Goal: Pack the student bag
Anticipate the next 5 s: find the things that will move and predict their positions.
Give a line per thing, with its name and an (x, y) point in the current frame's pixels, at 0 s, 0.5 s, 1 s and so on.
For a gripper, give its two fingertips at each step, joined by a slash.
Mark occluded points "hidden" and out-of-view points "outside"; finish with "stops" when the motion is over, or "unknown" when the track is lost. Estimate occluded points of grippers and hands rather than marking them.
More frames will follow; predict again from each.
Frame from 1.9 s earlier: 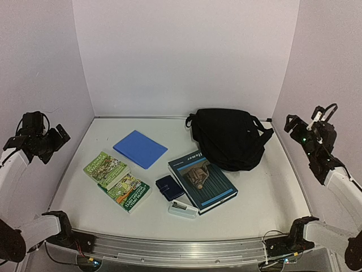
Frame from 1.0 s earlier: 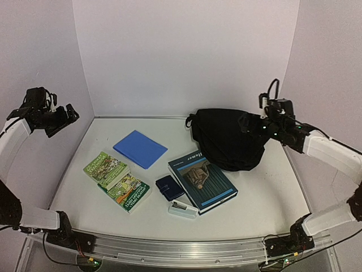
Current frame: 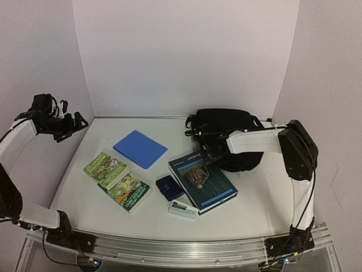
black backpack: (229, 139) (231, 129) (224, 132) (195, 162) (184, 173) (185, 173) (190, 172) (201, 170) (200, 177) (195, 181) (194, 182)
left gripper: (88, 125)/(76, 128) (89, 125)/(77, 128) (93, 127)/(81, 130) (114, 137)/(104, 139) (137, 149)/(130, 154) (146, 164)/(142, 168) (147, 170)/(145, 172) (163, 177)/(161, 179) (168, 193)/(165, 196) (177, 178)/(165, 185) (197, 171)/(186, 177)
right gripper: (203, 160)/(205, 165) (215, 142)/(218, 145) (218, 139)/(221, 142) (181, 158)/(185, 164) (200, 154)/(204, 160) (224, 153)/(226, 156) (227, 154)/(228, 157) (231, 146)/(232, 149) (226, 146)/(227, 148) (224, 149)/(228, 154) (230, 157)/(232, 160)

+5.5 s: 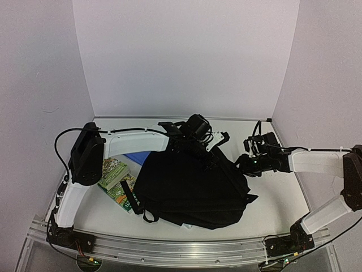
left gripper: (217, 163)/(207, 170) (211, 165)/(203, 170) (208, 166)/(202, 170) (204, 160)/(200, 163) (202, 157)/(199, 160) (202, 159)/(199, 161) (203, 161)/(199, 164) (203, 164)/(199, 166) (202, 166)/(199, 168) (202, 169)/(199, 170) (193, 160)/(190, 161)

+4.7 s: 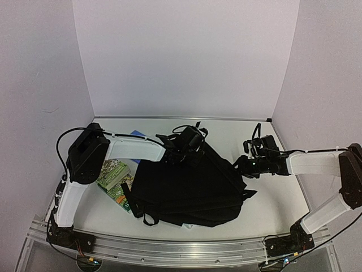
black backpack: (188, 182) (185, 181) (184, 180) (184, 180) (185, 180) (189, 181) (192, 181) (193, 182) (194, 183) (197, 178) (201, 173)
left gripper: (196, 164)/(193, 165) (192, 159)/(190, 160) (190, 157)/(187, 158) (180, 152)/(178, 153) (171, 147)/(169, 148) (171, 143)/(169, 144) (169, 141)/(167, 143) (155, 160)/(152, 164) (141, 179)/(136, 184) (150, 166)/(145, 170) (158, 153)/(155, 155)
right gripper: (232, 165)/(234, 168) (230, 164)/(234, 170) (231, 172)/(233, 174) (233, 172)/(234, 174) (235, 172)/(236, 174) (240, 174)/(241, 176) (244, 175)/(245, 177) (234, 163)/(235, 167) (223, 152)/(226, 158) (232, 157)/(234, 161) (241, 162)/(242, 165)

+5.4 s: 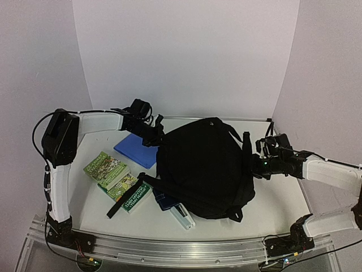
navy blue wallet: (166, 197) (166, 197) (166, 197) (166, 197) (163, 198) (158, 199) (149, 189) (149, 167) (158, 158) (172, 151) (195, 142)
left gripper: (164, 142)/(162, 144) (155, 131)/(146, 134) (155, 165)/(147, 170) (160, 188)/(155, 195) (159, 193)/(155, 200) (154, 195)/(152, 199) (145, 187)/(143, 189) (144, 165)/(143, 167) (151, 155)/(151, 157) (158, 159)/(157, 161) (164, 169)/(163, 171)
right gripper: (248, 166)/(249, 168) (240, 142)/(247, 147) (195, 162)/(200, 168) (176, 169)/(179, 175) (177, 166)/(180, 172) (179, 164)/(182, 170) (176, 159)/(179, 165) (167, 158)/(170, 162) (164, 158)/(166, 161) (177, 153)/(177, 156) (201, 147)/(201, 149)

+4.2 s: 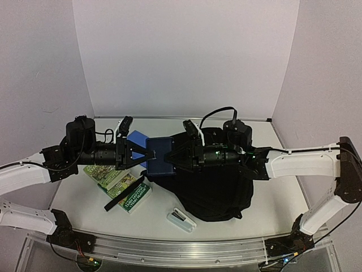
black backpack: (204, 173) (205, 173) (206, 172) (202, 172) (180, 172) (158, 168) (157, 162) (157, 162) (157, 162) (157, 167) (158, 174)
navy blue wallet: (161, 156) (184, 147) (207, 137) (226, 130) (228, 135) (226, 143) (227, 151) (231, 147) (233, 143) stops
pale blue stapler: (182, 220) (182, 220) (182, 220) (180, 221) (170, 224) (160, 226) stops
blue folder: (140, 149) (140, 149) (140, 149) (140, 149) (137, 148) (128, 147) (123, 146) (123, 146) (123, 146) (124, 146) (126, 146)
left gripper: (154, 154)/(154, 156) (161, 164)/(160, 166) (167, 173)/(166, 176) (168, 178)/(166, 181) (144, 166)/(143, 168) (119, 163)/(117, 166) (124, 147)/(122, 150) (183, 166)/(176, 179) (195, 188)/(189, 198) (180, 192)/(175, 198) (164, 194)/(160, 197)
right gripper: (165, 157)/(165, 159) (188, 150)/(189, 152) (212, 143)/(213, 146) (232, 138)/(233, 140) (234, 138)/(236, 140) (233, 145)/(234, 147) (234, 152)/(235, 155) (236, 149)/(238, 151) (239, 144)/(240, 146) stops

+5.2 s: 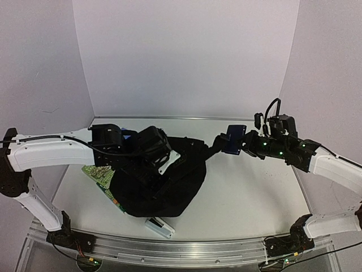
black backpack: (158, 176) (158, 181) (158, 186) (158, 188) (159, 189) (160, 190) (159, 189) (157, 188) (156, 187) stops
navy blue wallet: (234, 139) (227, 147) (221, 155) (208, 165) (205, 170) (206, 172) (207, 172) (209, 172) (208, 163) (201, 163) (191, 167)
left gripper: (158, 194)/(155, 197) (171, 179)/(167, 183) (183, 164)/(178, 169) (185, 160)/(180, 166) (190, 167)/(185, 173) (196, 178)/(193, 181) (193, 177)/(190, 180) (190, 176)/(187, 179) (185, 173)/(183, 176) (182, 172)/(179, 174) (179, 171)/(177, 173)
right gripper: (240, 142)/(241, 144) (234, 149)/(235, 151) (228, 156)/(229, 158) (214, 166)/(215, 168) (211, 171)/(212, 173) (213, 173)/(214, 175) (214, 173)/(215, 175) (215, 173)/(216, 175) (214, 164)/(215, 166) (205, 164)/(206, 166) (195, 167)/(196, 170)

